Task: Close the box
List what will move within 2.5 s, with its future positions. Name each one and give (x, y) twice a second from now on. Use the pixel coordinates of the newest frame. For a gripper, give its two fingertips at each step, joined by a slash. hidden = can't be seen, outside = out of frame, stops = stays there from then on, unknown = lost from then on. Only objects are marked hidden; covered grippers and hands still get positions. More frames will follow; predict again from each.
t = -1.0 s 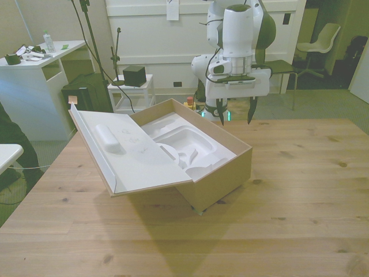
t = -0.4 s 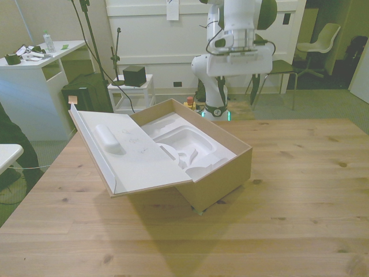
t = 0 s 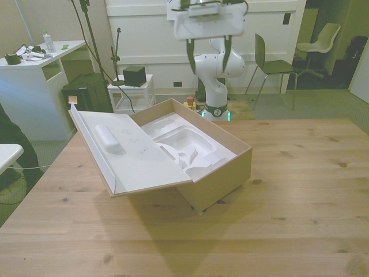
gripper: (191, 68)/(217, 66) (120, 56)/(142, 54) (66, 56)/(83, 58) (33, 81)/(43, 88) (36, 121)/(46, 132) (78, 155)/(93, 159)

